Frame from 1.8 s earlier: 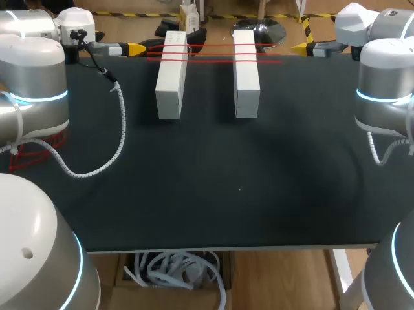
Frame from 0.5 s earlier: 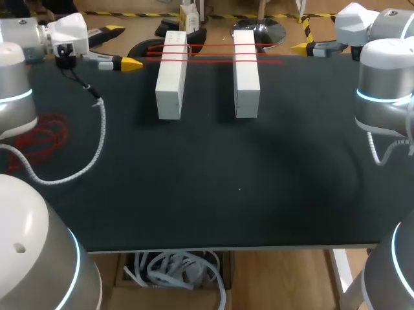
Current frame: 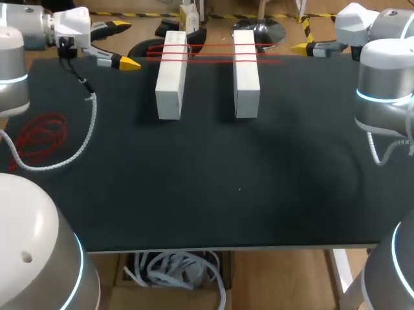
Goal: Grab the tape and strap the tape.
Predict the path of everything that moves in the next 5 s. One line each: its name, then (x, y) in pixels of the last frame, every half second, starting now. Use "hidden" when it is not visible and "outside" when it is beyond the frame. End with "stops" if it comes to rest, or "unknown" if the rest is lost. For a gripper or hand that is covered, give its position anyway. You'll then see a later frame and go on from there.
robot's left gripper: (135, 44) (144, 50) (142, 49) (144, 51) (146, 55) (146, 57) (147, 58) (147, 60) (147, 61) (147, 60) (153, 55)

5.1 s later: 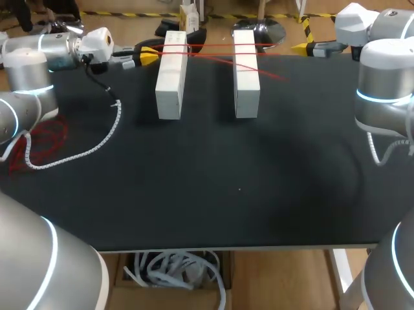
red cable tie: (218, 61) (213, 54) (210, 51) (210, 45) (231, 25) (230, 32) (229, 31) (232, 25) (235, 21) stops
robot's left gripper: (154, 54) (153, 40) (150, 36) (150, 35) (156, 22) (156, 23) (154, 27) (155, 23) stops
robot's right gripper: (313, 34) (313, 34) (313, 34) (313, 34) (313, 34) (313, 34) (313, 34) (313, 34) (313, 34) (313, 34) (339, 36)

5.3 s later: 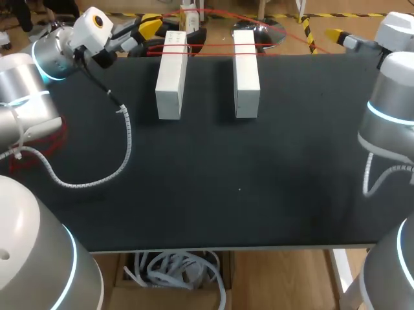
robot's right gripper: (352, 37) (353, 48) (337, 57) (332, 66) (333, 65) (336, 66) (329, 64) (318, 53) (313, 46) (306, 31) (309, 31)

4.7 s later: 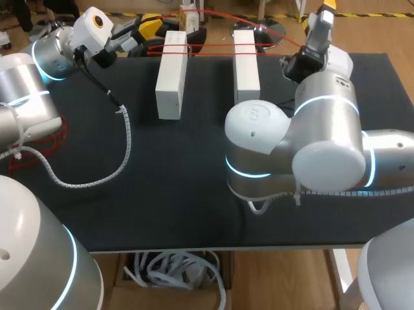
red cable tie: (235, 19) (236, 19) (237, 18) (237, 19) (237, 18) (239, 16) (240, 14) (243, 14) (243, 12) (243, 8) (242, 14)
robot's left gripper: (157, 21) (157, 21) (157, 21) (157, 21) (157, 21) (157, 21) (157, 21) (160, 26) (161, 22) (165, 16) (165, 10)
robot's right gripper: (307, 30) (310, 34) (308, 36) (310, 36) (307, 34) (305, 32) stops

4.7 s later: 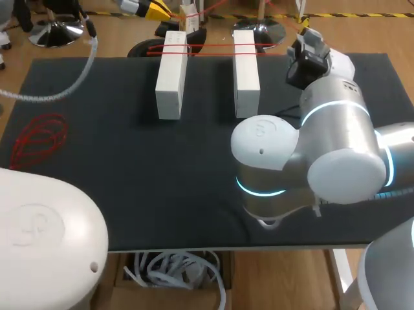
red cable tie: (243, 6) (242, 19) (241, 32) (241, 37) (242, 37) (243, 36) (245, 33) (240, 33) (238, 29) (235, 28) (232, 28)
robot's right gripper: (303, 34) (303, 34) (303, 34) (303, 34) (301, 34) (308, 26) (309, 21) (304, 13) (306, 6) outside outside

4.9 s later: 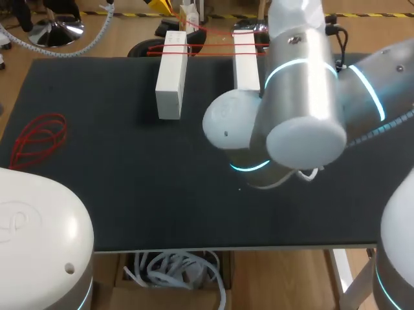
red cable tie: (233, 28) (230, 27) (227, 25) (222, 23) (215, 18) (207, 13) (215, 16) (216, 16) (209, 19) (204, 19) hidden
robot's right gripper: outside (284, 1) outside outside outside outside outside outside outside outside outside

